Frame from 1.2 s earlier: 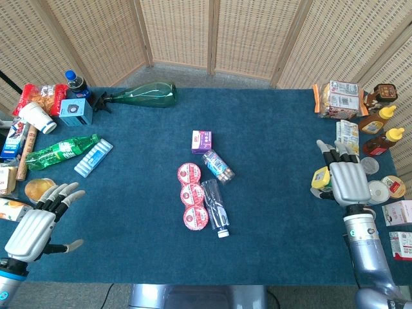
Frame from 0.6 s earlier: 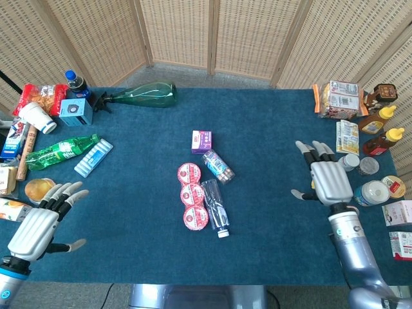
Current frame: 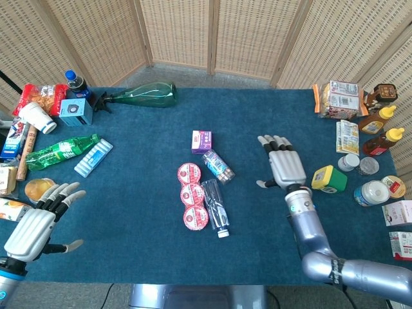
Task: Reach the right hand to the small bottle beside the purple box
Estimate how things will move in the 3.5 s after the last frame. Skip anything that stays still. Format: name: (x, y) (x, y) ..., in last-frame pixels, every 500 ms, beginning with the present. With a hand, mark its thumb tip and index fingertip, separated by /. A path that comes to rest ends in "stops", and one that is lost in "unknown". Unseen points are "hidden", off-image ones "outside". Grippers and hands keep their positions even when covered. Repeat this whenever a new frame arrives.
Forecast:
small clear bottle with blue label: (218, 166) (218, 166) (218, 166) (220, 165) (224, 162) (228, 160) (231, 159) (236, 155)
left robot hand: (82, 241)/(85, 192) (84, 241)/(86, 192) (82, 241)/(84, 191) (79, 240)/(81, 191) (79, 239)/(80, 190) (79, 239)/(80, 190) (77, 240)/(77, 191) (76, 240)/(75, 191)
right robot hand: (257, 182)/(259, 137) (230, 186)/(228, 142) (219, 187)/(216, 145) (219, 182)/(217, 141) (227, 174)/(227, 134) (233, 170)/(233, 131) (229, 171)/(229, 138) (232, 166)/(236, 143)

